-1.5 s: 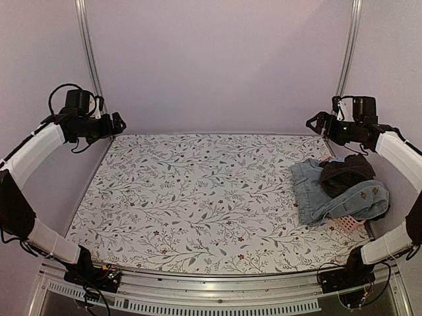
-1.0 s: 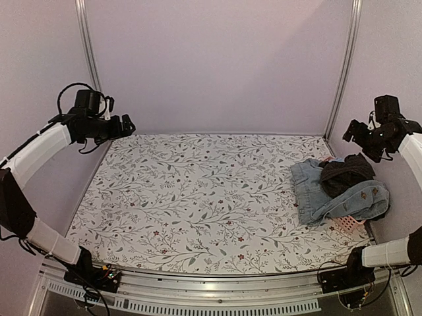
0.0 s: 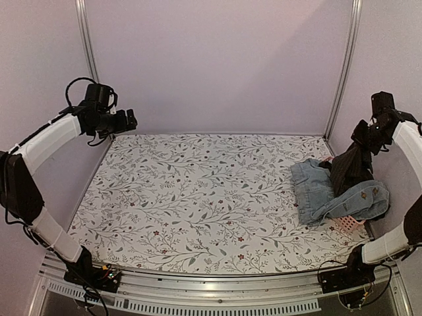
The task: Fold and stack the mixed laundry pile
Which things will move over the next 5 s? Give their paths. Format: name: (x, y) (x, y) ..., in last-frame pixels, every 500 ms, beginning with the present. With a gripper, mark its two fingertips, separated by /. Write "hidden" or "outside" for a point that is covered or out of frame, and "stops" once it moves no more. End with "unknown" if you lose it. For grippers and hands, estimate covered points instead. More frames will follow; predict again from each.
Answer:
dark pinstriped shirt: (351, 169) (345, 143) (336, 119) (269, 138) (247, 151) (231, 132) (215, 113) (187, 112) (170, 151) (196, 195) (196, 187)
left gripper: (137, 124)/(133, 115) (131, 119)/(124, 109) (124, 114)/(116, 103) (119, 112)/(108, 100) (120, 114)/(107, 102) (126, 100)/(118, 91) (133, 86)/(129, 80) (130, 84)/(128, 79) (127, 117)/(124, 113) (142, 168)/(137, 165) (139, 165)/(137, 161)
right gripper: (357, 144)/(355, 140) (346, 87)/(345, 83) (330, 34)/(330, 30) (220, 52)/(221, 47) (227, 55)/(228, 50) (236, 42)/(237, 38) (245, 30)/(247, 25) (245, 45)/(247, 41) (242, 109)/(245, 105) (255, 164)/(260, 161) (257, 165)/(258, 161)

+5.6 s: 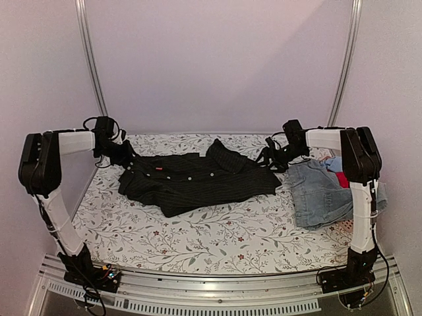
dark pinstriped shirt: (196, 178) (196, 178) (196, 178) (196, 178) (196, 180) (194, 187) (193, 192) (193, 192) (195, 175) (197, 153) (188, 135)
left gripper: (134, 163)/(138, 157) (146, 161)/(143, 156) (160, 177)/(160, 172) (177, 191)/(182, 186) (186, 207)/(192, 204) (185, 212)/(189, 209) (184, 215)/(186, 211) (180, 211)/(182, 207) (158, 179)/(159, 175) (130, 136)/(129, 133) (95, 89)/(93, 86)
right gripper: (259, 166)/(256, 161) (261, 178)/(257, 172) (259, 189)/(256, 184) (259, 185)/(254, 181) (255, 180)/(250, 178) (244, 200)/(238, 196) (236, 214)/(230, 210) (237, 218)/(231, 214) (246, 177)/(243, 173) (259, 122)/(258, 118) (263, 75)/(264, 71)

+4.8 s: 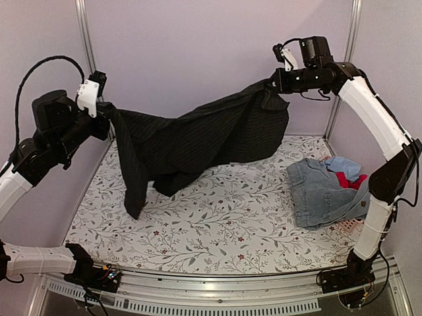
dark pinstriped shirt: (199, 139) (166, 127) (159, 126) (168, 144) (199, 193) (202, 197) (200, 198) (198, 199) (196, 199) (200, 198) (187, 185)
left gripper: (111, 108)/(109, 105) (62, 50)/(59, 47) outside (38, 19)/(35, 16) (138, 100)/(138, 92) (149, 123)/(146, 113) (144, 134)/(144, 126) (139, 144)/(142, 138) (135, 157)/(141, 153) (138, 190)/(151, 184) (131, 174)/(144, 167)
right gripper: (267, 86)/(268, 81) (255, 55)/(255, 51) (276, 16)/(278, 12) (270, 31)/(271, 26) (257, 113)/(261, 107) (258, 142)/(257, 137) (250, 155)/(248, 150) (242, 168)/(238, 163) (236, 179)/(230, 175) (251, 175)/(244, 174) (253, 173)/(246, 170)

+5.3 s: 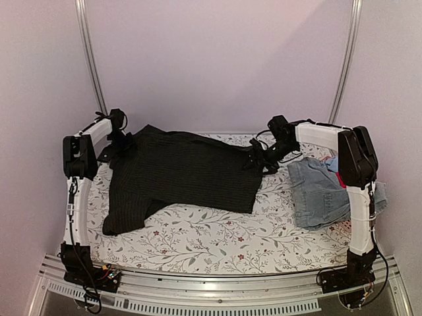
dark pinstriped shirt: (176, 174) (176, 174) (176, 174) (176, 175) (178, 179) (184, 187) (186, 187) (188, 187) stops
left gripper: (125, 152)/(134, 144) (114, 175)/(130, 162) (105, 201)/(124, 181) (102, 206)/(119, 185) (101, 203)/(116, 182) (103, 194)/(119, 177) (105, 192)/(122, 174) (108, 189)/(125, 172) (108, 189)/(125, 172) (108, 197)/(124, 181) (108, 210)/(122, 194)
right gripper: (251, 172)/(243, 168) (238, 186)/(230, 185) (237, 203)/(228, 202) (246, 213)/(238, 209) (252, 217)/(246, 214) (251, 217)/(244, 214) (256, 193)/(251, 189) (262, 168)/(257, 165) (268, 151)/(264, 148) (264, 153)/(258, 149) (253, 186)/(246, 184)

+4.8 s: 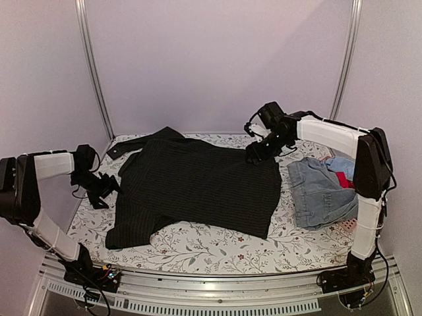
dark pinstriped shirt: (191, 186) (191, 186) (191, 186) (191, 186) (191, 186) (191, 182) (191, 178) (192, 175) stops
left gripper: (107, 207)/(122, 192) (109, 214)/(122, 198) (111, 216)/(123, 200) (113, 219)/(123, 204) (115, 220)/(119, 215) (118, 199)/(122, 195) (121, 178)/(124, 175) (124, 161)/(127, 158) (131, 164)/(135, 161) (135, 165)/(141, 161) (135, 181)/(142, 175)
right gripper: (254, 163)/(247, 160) (251, 233)/(243, 232) (261, 242)/(253, 241) (264, 236)/(258, 232) (263, 233)/(258, 230) (266, 217)/(262, 215) (270, 201)/(266, 198) (273, 187)/(269, 185) (271, 189)/(266, 187) (273, 191)/(268, 188) (261, 190)/(254, 188)

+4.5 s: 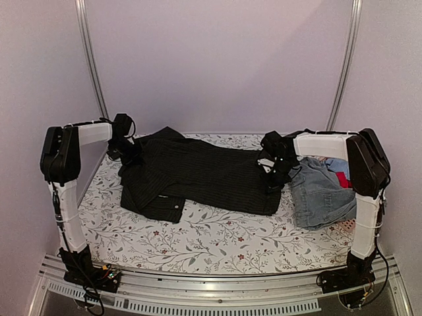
dark pinstriped shirt: (194, 176) (195, 176) (195, 176) (195, 176) (196, 175) (197, 175) (197, 175) (198, 175) (197, 175) (198, 171) (199, 167)
left gripper: (135, 165)/(142, 161) (135, 182)/(143, 176) (134, 199)/(143, 192) (150, 209)/(159, 203) (155, 207)/(163, 202) (160, 205)/(166, 201) (164, 203)/(170, 200) (166, 199)/(171, 195) (157, 168)/(157, 164) (142, 161)/(140, 156) (130, 163)/(130, 156)
right gripper: (273, 191)/(268, 188) (260, 190)/(253, 188) (247, 189)/(239, 188) (236, 185)/(227, 185) (227, 191)/(219, 188) (219, 197)/(212, 193) (211, 204)/(203, 198) (200, 209)/(194, 204) (193, 195)/(189, 191) (201, 149)/(200, 143) (208, 110)/(209, 104)

